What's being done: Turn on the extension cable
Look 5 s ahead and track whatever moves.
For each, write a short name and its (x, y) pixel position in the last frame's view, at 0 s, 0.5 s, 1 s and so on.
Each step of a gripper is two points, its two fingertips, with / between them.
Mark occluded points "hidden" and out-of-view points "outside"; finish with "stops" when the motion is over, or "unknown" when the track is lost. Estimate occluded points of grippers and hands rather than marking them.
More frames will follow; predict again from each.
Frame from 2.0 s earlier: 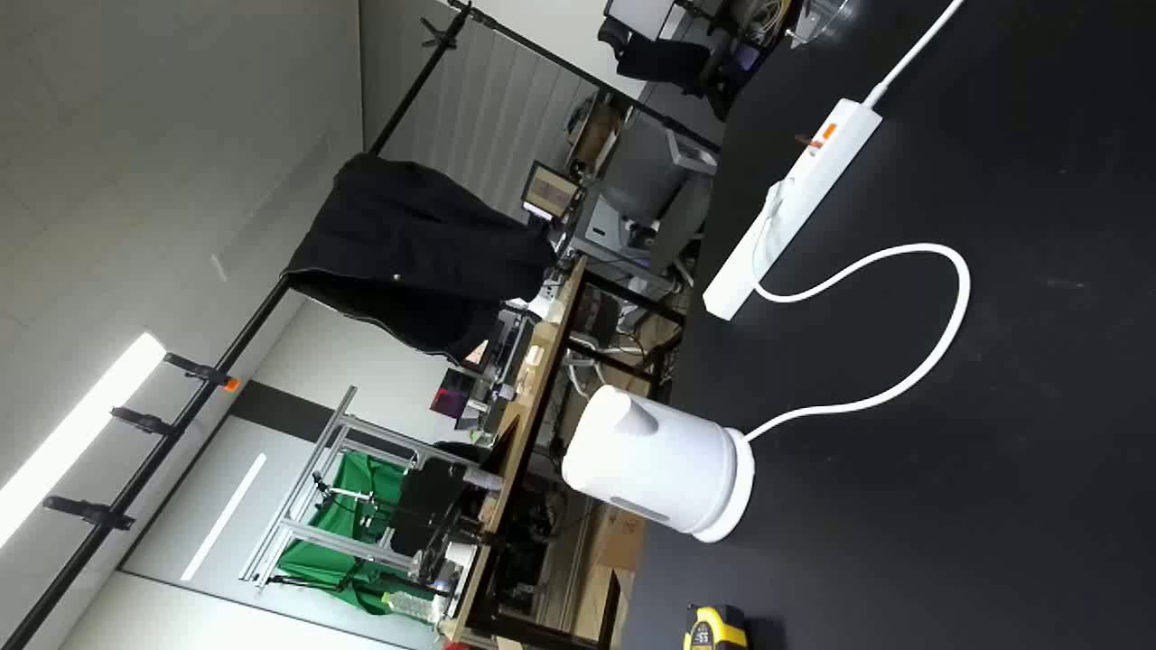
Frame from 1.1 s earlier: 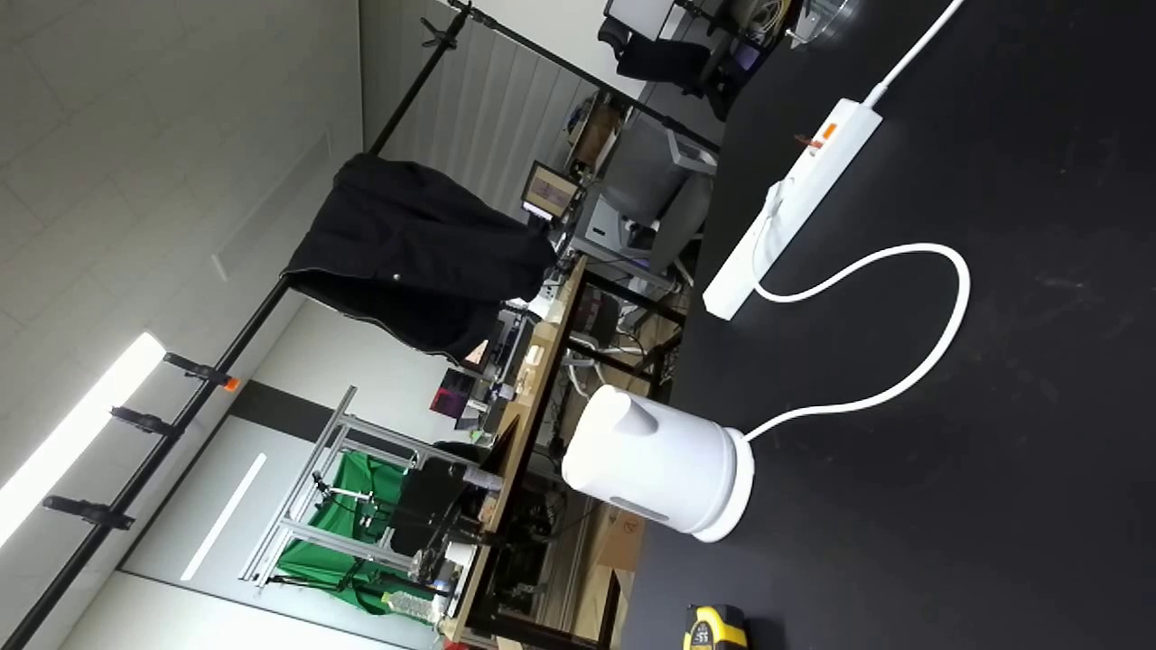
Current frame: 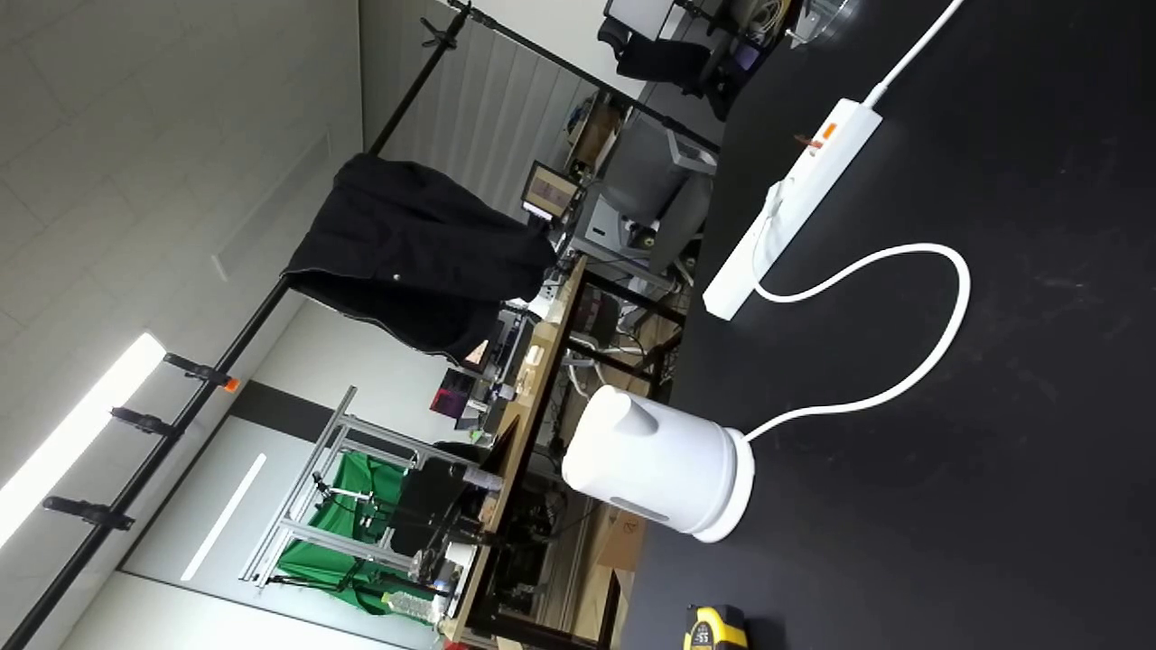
black robot gripper: outside outside outside outside (695, 72)/(701, 63) (758, 90)/(764, 81) (792, 117)/(797, 109) (794, 134)/(798, 127) (791, 137)/(796, 130) (791, 117)/(796, 109) (800, 97)/(804, 88)

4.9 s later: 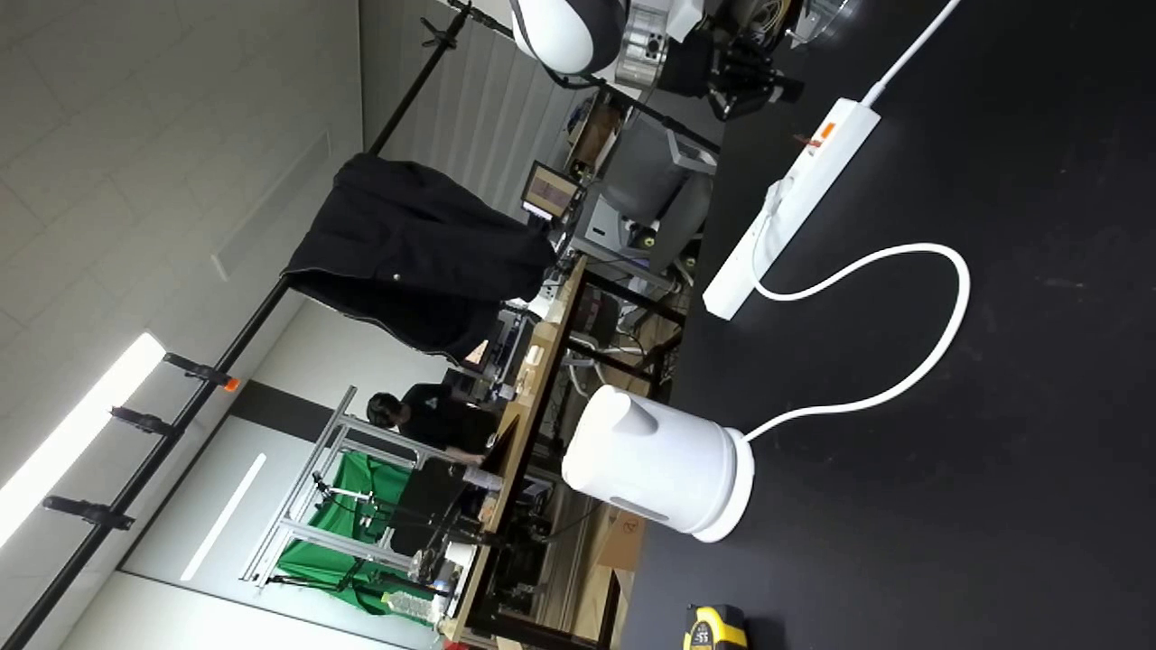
black robot gripper: (797, 96)/(800, 87) (810, 99)/(814, 92) (816, 110)/(820, 103) (815, 125)/(819, 118) (816, 133)/(820, 125) (819, 132)/(823, 125) (821, 128)/(825, 121) (822, 126)/(825, 119) (822, 126)/(825, 119) (820, 126)/(824, 119) (805, 122)/(809, 115)

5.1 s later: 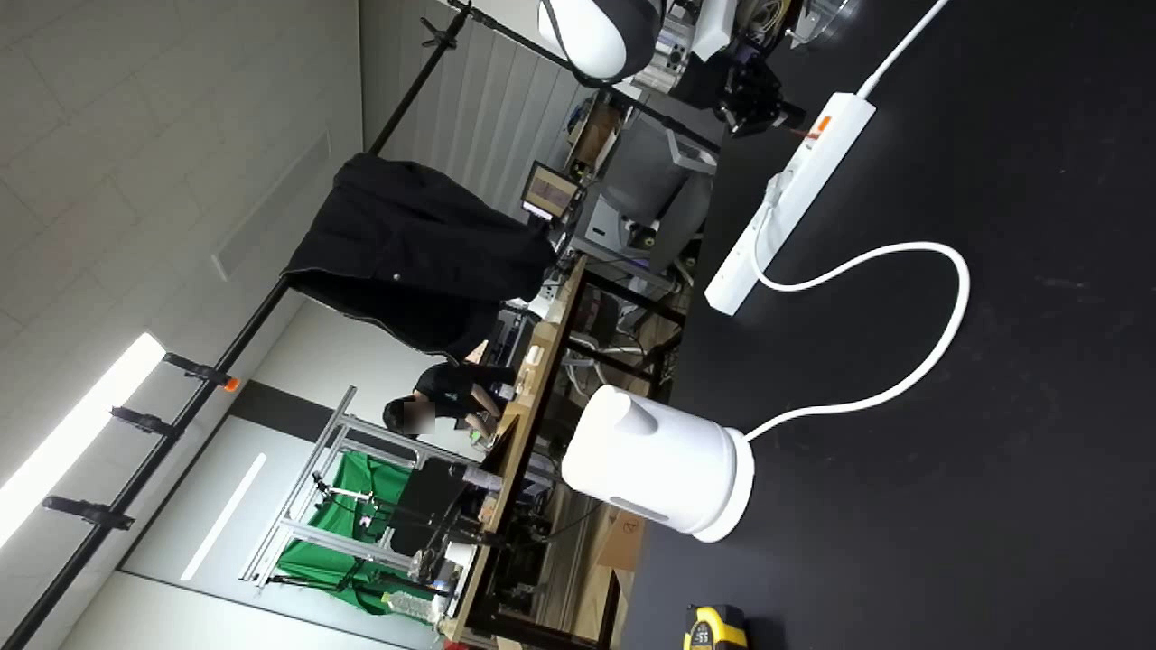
black robot gripper: (800, 121)/(804, 114) (812, 112)/(816, 105) (824, 112)/(828, 105) (828, 118)/(831, 110) (822, 126)/(825, 119) (820, 126)/(824, 119) (819, 126)/(822, 119) (817, 127)/(821, 120) (803, 128)/(807, 121) (763, 126)/(767, 119) (733, 125)/(739, 117)

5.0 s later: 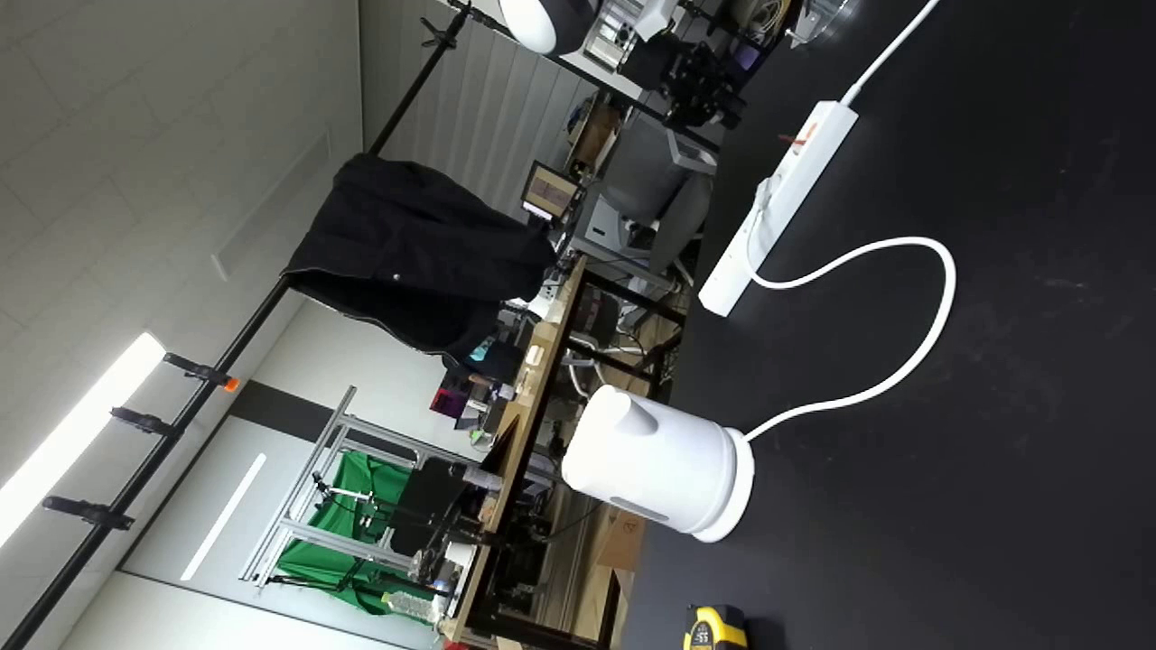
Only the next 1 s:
black robot gripper: (733, 125)/(739, 117) (726, 133)/(732, 126) (703, 123)/(708, 116)

